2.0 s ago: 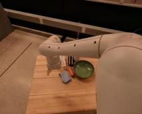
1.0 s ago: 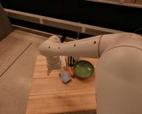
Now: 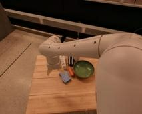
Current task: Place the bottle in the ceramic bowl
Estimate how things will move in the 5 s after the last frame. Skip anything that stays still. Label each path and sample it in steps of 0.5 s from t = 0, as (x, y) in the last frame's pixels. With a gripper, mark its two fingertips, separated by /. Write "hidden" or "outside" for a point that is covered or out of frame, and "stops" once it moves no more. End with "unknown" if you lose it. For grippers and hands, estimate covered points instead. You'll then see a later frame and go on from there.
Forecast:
robot's right gripper: (49, 76)/(63, 74) (49, 71)/(62, 67) (42, 63)/(53, 56) (52, 62)/(63, 55) (61, 61)/(72, 55) (60, 61)/(72, 55) (64, 61)/(76, 57) (64, 60)/(74, 56) (59, 61)/(68, 57) (58, 63)/(67, 60) (60, 66)/(69, 63)

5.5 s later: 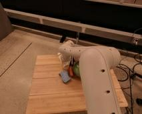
white plastic bottle: (64, 62) (64, 59) (65, 56) (71, 56) (76, 56) (85, 54) (87, 49) (87, 51) (85, 54) (85, 61) (86, 62)
robot's right gripper: (63, 64)/(66, 64) (65, 61)/(66, 60) (63, 57)/(64, 57) (65, 56)/(66, 56) (75, 56)/(76, 56) (89, 55)/(90, 54) (90, 51)/(91, 51) (90, 53)/(91, 53) (87, 58)/(88, 58) (87, 64)/(88, 64) (89, 66)/(93, 64)

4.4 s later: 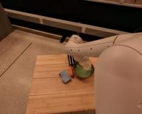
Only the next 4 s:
white plastic bottle: (85, 61) (86, 62) (86, 62) (86, 62) (86, 62) (87, 62) (88, 68) (88, 71) (85, 69)
robot's right gripper: (87, 64)/(88, 64) (89, 65)/(91, 64) (89, 66)/(93, 64) (89, 66)/(93, 64) (89, 65)/(93, 64) (86, 66)/(96, 63) (84, 67)/(98, 63) stops

